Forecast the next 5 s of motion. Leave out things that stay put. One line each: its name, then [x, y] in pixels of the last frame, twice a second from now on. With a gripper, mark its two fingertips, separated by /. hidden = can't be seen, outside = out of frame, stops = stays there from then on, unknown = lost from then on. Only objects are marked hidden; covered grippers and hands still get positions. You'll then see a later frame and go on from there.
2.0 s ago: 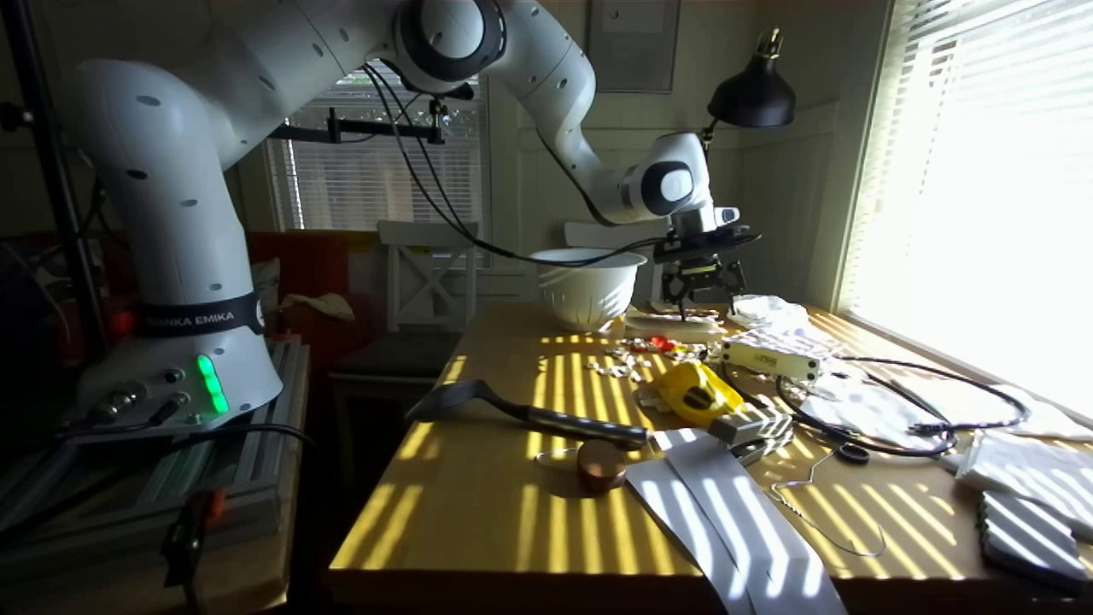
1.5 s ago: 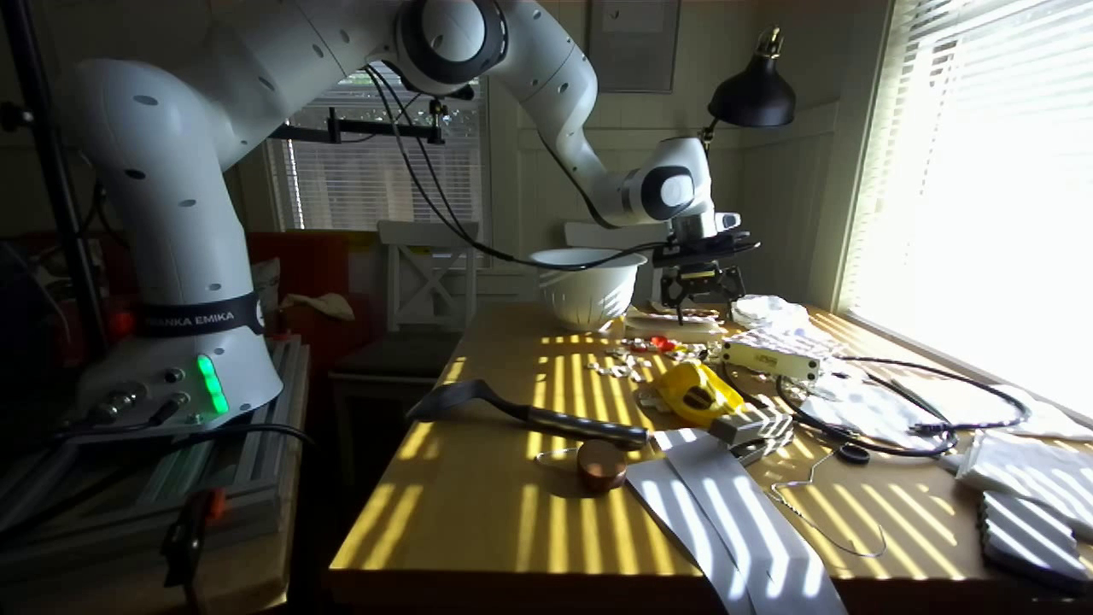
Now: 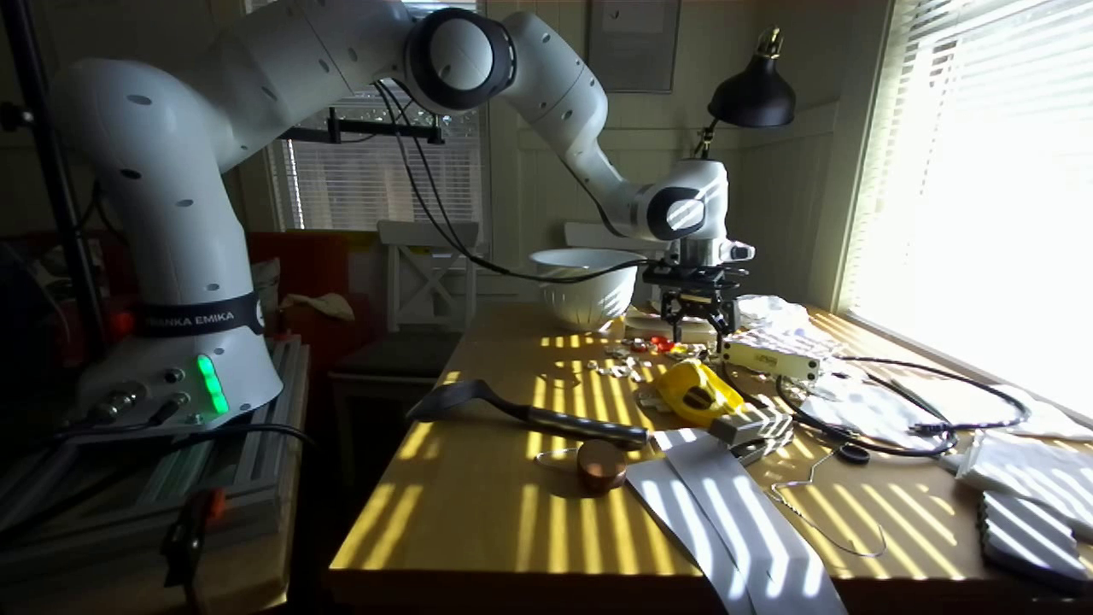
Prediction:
gripper: [720, 350]/[680, 342] [708, 355]/[683, 349] [704, 354]/[692, 351] [708, 344]/[696, 342] [698, 334]/[685, 333] [710, 339]/[698, 338] [694, 354]/[686, 353] [704, 340]/[695, 338] [714, 355]/[706, 351] [713, 372]/[704, 367] [699, 385]/[691, 378]

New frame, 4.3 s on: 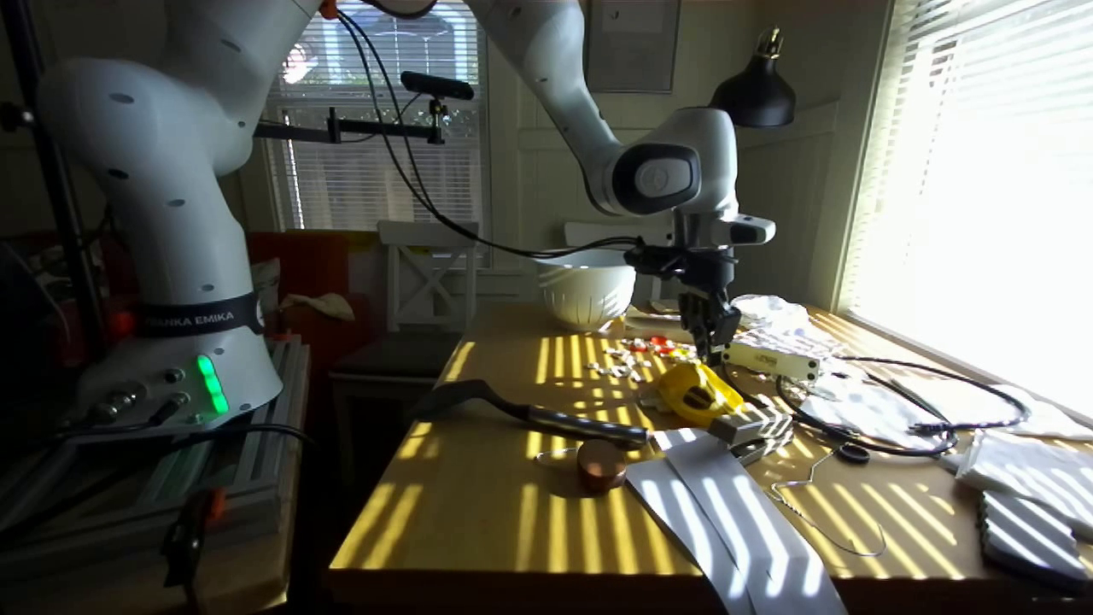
yellow stud finder: [700, 395] [688, 394] [676, 393] stops
gripper: [714, 365]/[706, 360] [708, 381]/[700, 374] [678, 386]/[670, 379] [683, 387]/[661, 371] [733, 367]/[697, 351] [738, 370]/[712, 354] [718, 391]/[716, 373] [658, 387]/[692, 371] [640, 392]/[681, 376] [599, 436]/[676, 422] [600, 464]/[689, 418]

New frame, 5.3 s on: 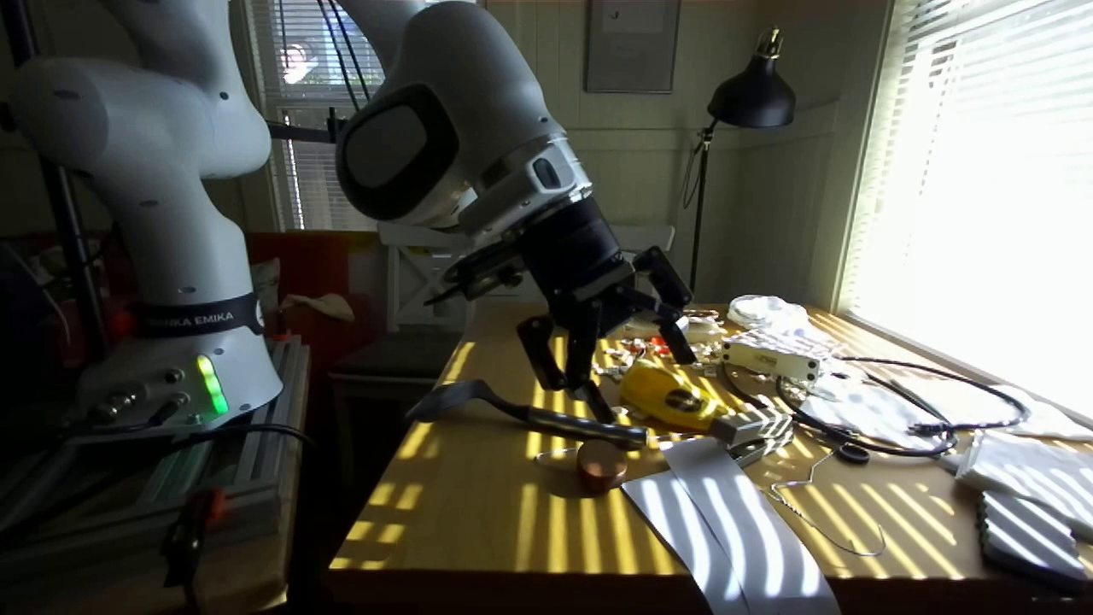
gripper: [613, 418]/[686, 364] [615, 405]/[686, 351] [553, 466]/[634, 417] [514, 524]/[626, 457] [543, 518]/[646, 455] [558, 582]/[670, 524] [618, 613]/[731, 568] outside/[750, 608] outside outside outside/[796, 587]

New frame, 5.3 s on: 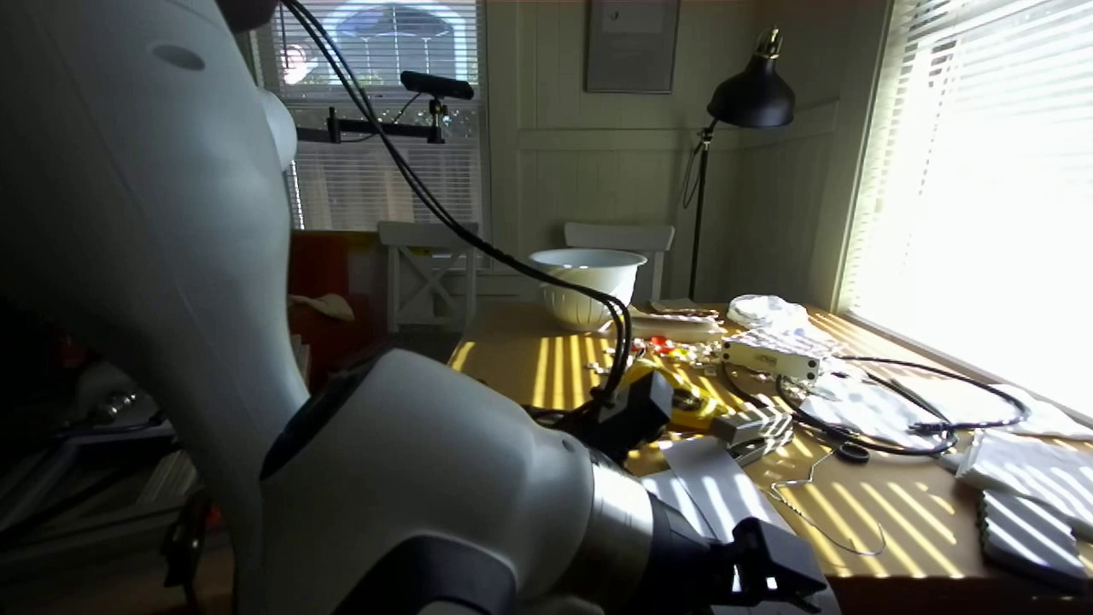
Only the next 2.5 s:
gripper: outside/[794, 597] outside/[835, 603] outside/[828, 607] outside outside outside

